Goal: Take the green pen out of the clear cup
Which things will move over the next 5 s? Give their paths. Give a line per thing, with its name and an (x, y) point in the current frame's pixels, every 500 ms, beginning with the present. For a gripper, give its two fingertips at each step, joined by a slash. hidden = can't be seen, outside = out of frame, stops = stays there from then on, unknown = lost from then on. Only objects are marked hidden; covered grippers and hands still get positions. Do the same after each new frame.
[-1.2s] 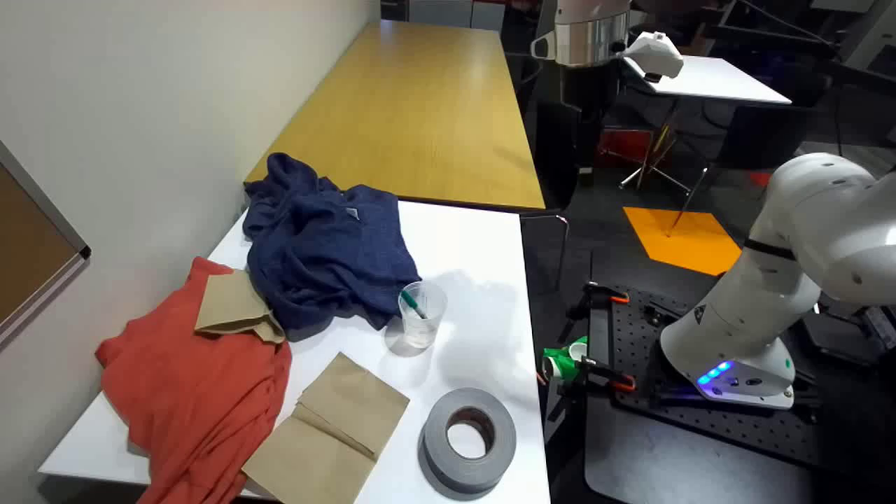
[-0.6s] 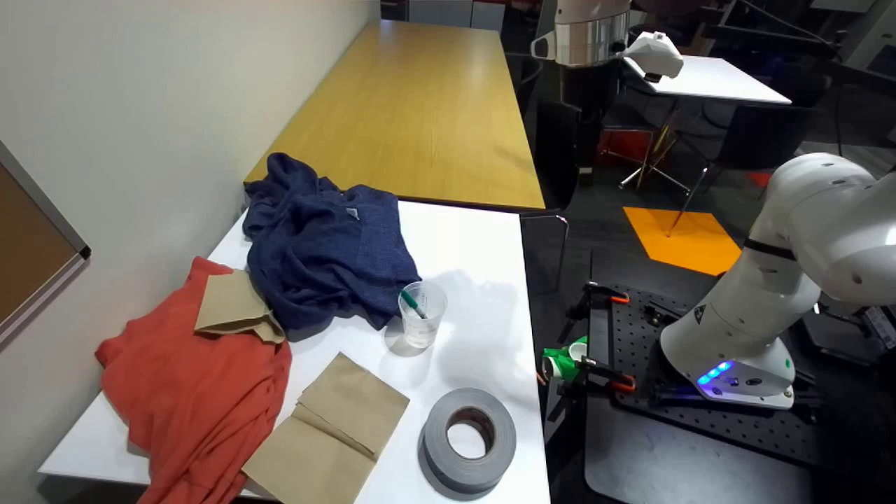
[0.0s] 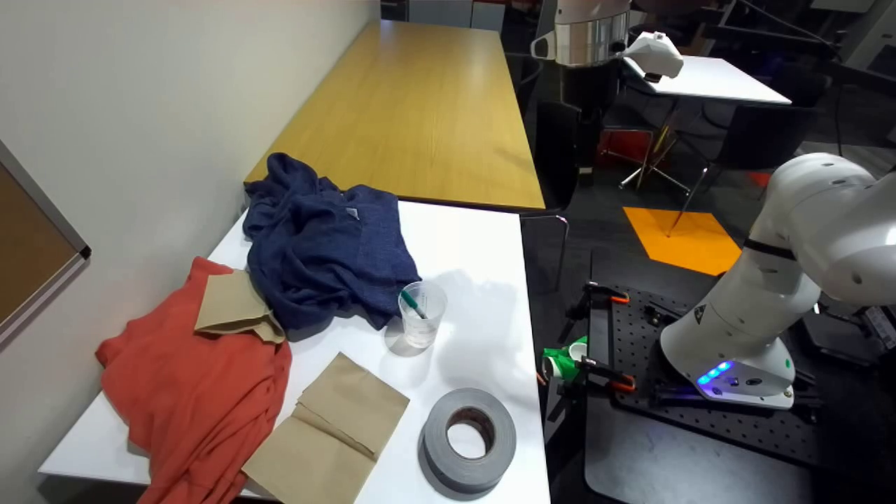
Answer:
gripper: (584, 160)/(584, 185) (583, 160)/(583, 185) (542, 180)/(542, 209) (501, 221)/(499, 253) (477, 250)/(472, 285) (454, 268)/(444, 305) (431, 270)/(417, 305) (422, 276)/(408, 306) (417, 290)/(411, 302) (416, 290)/(409, 305) (412, 298)/(410, 303)

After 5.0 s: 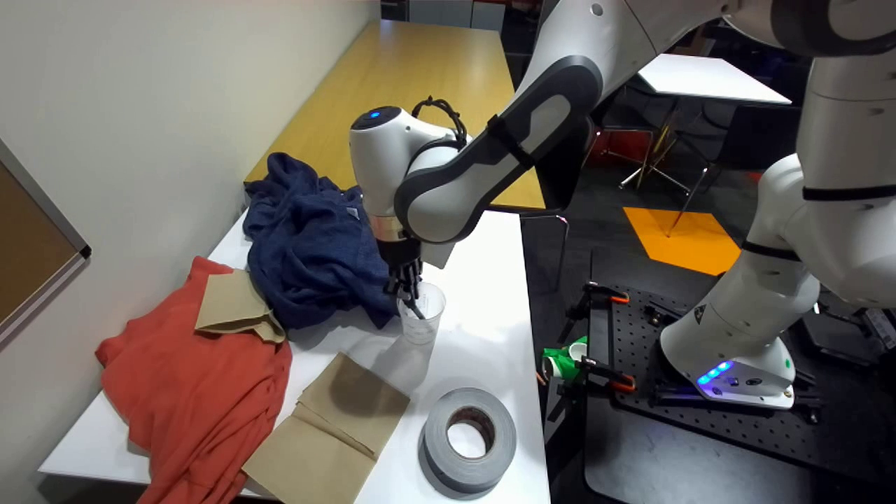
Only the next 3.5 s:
green pen: (413, 305) (422, 304) (440, 283) (454, 257) (467, 230) (480, 244) (477, 269) (470, 283)
gripper: (412, 298)/(410, 303) (419, 293)/(416, 298) (436, 264)/(434, 268) (451, 218)/(447, 222) (468, 201)/(463, 203) (483, 220)/(478, 221) (482, 236)/(477, 238) (486, 230)/(463, 237)

